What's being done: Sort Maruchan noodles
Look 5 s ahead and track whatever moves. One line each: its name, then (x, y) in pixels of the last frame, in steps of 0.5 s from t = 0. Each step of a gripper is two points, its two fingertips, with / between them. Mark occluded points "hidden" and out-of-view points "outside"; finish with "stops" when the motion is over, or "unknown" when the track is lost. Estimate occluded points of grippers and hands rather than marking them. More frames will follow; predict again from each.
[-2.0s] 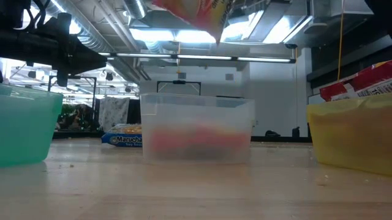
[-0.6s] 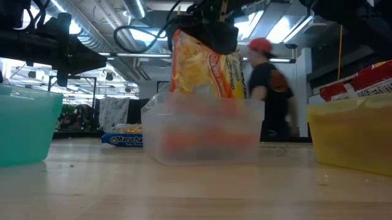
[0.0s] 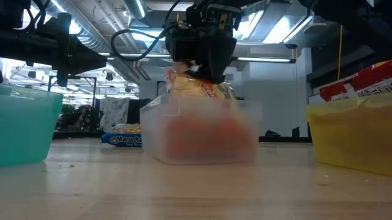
blue soy sauce ramen packet: (130, 136) (130, 136) (130, 136) (130, 136) (130, 136) (131, 136) (131, 136) (132, 136) (128, 136) (122, 136) (122, 135)
robot's left gripper: (106, 64)/(106, 60) (106, 64)/(106, 60) (106, 63)/(106, 60) (105, 64)/(106, 60) (105, 61)/(106, 57) (104, 36)/(103, 31) (103, 34)/(103, 29) (103, 36)/(103, 31) (105, 41)/(105, 36) (106, 49)/(106, 44) (106, 51)/(106, 47)
robot's right gripper: (217, 78)/(213, 94) (186, 78)/(183, 89) (153, 63)/(151, 70) (123, 78)/(130, 77) (132, 96)/(140, 95) (131, 108)/(141, 108) (122, 127)/(134, 126) (131, 134)/(135, 134) (134, 118)/(134, 118) (124, 83)/(124, 83) (162, 121)/(158, 117)

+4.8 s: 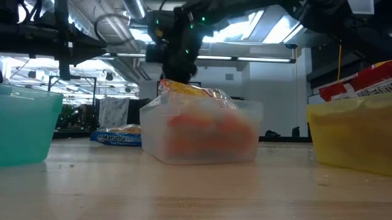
blue soy sauce ramen packet: (121, 136) (123, 135) (122, 135) (120, 135) (117, 135) (115, 136) (115, 136) (112, 135) (109, 134) (104, 132) (101, 127)
robot's left gripper: (106, 50)/(106, 46) (106, 55)/(107, 51) (106, 56)/(107, 52) (106, 56)/(107, 52) (106, 56)/(107, 52) (106, 57)/(107, 53) (105, 61)/(106, 57) (105, 62)/(106, 58) (104, 64)/(106, 60) stops
robot's right gripper: (161, 106)/(160, 106) (159, 137)/(154, 130) (159, 140)/(158, 138) (156, 130)/(156, 130) (138, 92)/(138, 92) (135, 94)/(135, 93) (147, 126)/(152, 126) (141, 146)/(145, 144) (141, 145)/(141, 145) (137, 131)/(137, 131) (129, 124)/(129, 124)

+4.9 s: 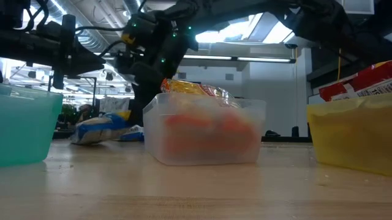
orange and yellow ramen packet: (204, 109) (203, 108) (203, 108) (203, 108) (203, 108) (216, 109) (225, 110) stops
clear plastic bin: (204, 129) (203, 129) (203, 129) (203, 129) (203, 129) (214, 130) (222, 130) stops
blue soy sauce ramen packet: (101, 128) (100, 122) (100, 121) (100, 136) (100, 136) (101, 136) (102, 136) (103, 136) (103, 136) (104, 131) (78, 98)
robot's left gripper: (104, 65)/(105, 62) (105, 51)/(106, 46) (104, 67)/(105, 63) (99, 70)/(101, 67) stops
robot's right gripper: (130, 124)/(130, 124) (129, 122)/(129, 122) (127, 95)/(127, 95) (116, 66)/(116, 66) (94, 97)/(98, 95) (131, 130)/(136, 123) (122, 126)/(128, 119) (104, 141)/(113, 131) (115, 141)/(118, 137) (115, 124)/(115, 124) (96, 78)/(96, 78)

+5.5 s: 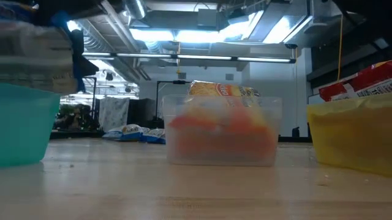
blue soy sauce ramen packet: (28, 56) (26, 57) (27, 67) (28, 69) (28, 70) (25, 68) (18, 65) (12, 63) (7, 72) (3, 81) (3, 81)
green plastic bin: (10, 125) (16, 125) (16, 125) (17, 125) (17, 125) (14, 125) (10, 124) (6, 124) (3, 124) stops
robot's left gripper: (96, 71)/(99, 69) (97, 71)/(99, 69) (97, 71)/(99, 69) (97, 71)/(99, 69) (97, 71)/(99, 68) (103, 68)/(104, 64) (105, 61)/(105, 61) (104, 61)/(105, 61) (103, 66)/(103, 66) (78, 87)/(78, 87) (25, 97)/(25, 97)
robot's right gripper: (42, 25)/(42, 25) (7, 12)/(7, 12) outside/(8, 11) (88, 47)/(89, 50) (61, 48)/(64, 60) outside (129, 98)/(125, 94) (67, 73)/(68, 72) (59, 64)/(58, 60) (62, 35)/(61, 33) (51, 31)/(53, 31)

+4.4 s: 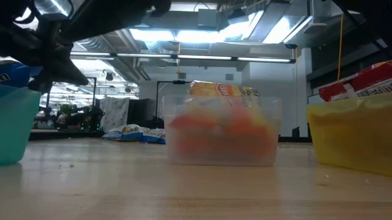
blue soy sauce ramen packet: (3, 81) (3, 81) (3, 81) (6, 86) (11, 93) (11, 94) (11, 95) (11, 95) (17, 101) (33, 111) (46, 114)
green plastic bin: (1, 124) (1, 124) (1, 124) (3, 124) (5, 124) (5, 124) (5, 124) (5, 124) (11, 125) (28, 125) (39, 125)
robot's left gripper: (87, 83)/(87, 83) (33, 99)/(33, 99) outside outside outside (42, 126)/(42, 126) outside outside outside outside outside
robot's right gripper: (68, 41)/(66, 39) (52, 32)/(53, 31) (46, 25)/(48, 28) (29, 4)/(32, 11) outside/(23, 1) (39, 11)/(41, 21) (42, 13)/(42, 23) (48, 18)/(47, 27) (51, 21)/(49, 30) (72, 39)/(65, 45) (81, 70)/(72, 74)

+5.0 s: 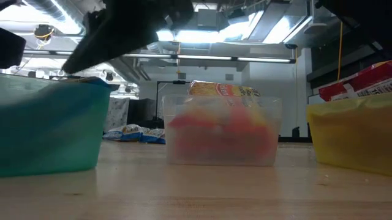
blue soy sauce ramen packet: (46, 114) (50, 119) (55, 125) (59, 132) (61, 139) stops
green plastic bin: (39, 125) (44, 126) (48, 126) (54, 126) (60, 126) (63, 126) stops
robot's left gripper: outside outside outside outside outside outside (51, 43)/(52, 41) (64, 54)/(67, 50) stops
robot's right gripper: (81, 70)/(72, 74) (88, 104)/(84, 98) (93, 98)/(86, 93) (90, 108)/(82, 102) (77, 118)/(72, 107) (126, 77)/(122, 69) (179, 106)/(174, 102) (182, 134)/(173, 124) (157, 133)/(149, 125) (161, 126)/(156, 118) (164, 143)/(159, 133)

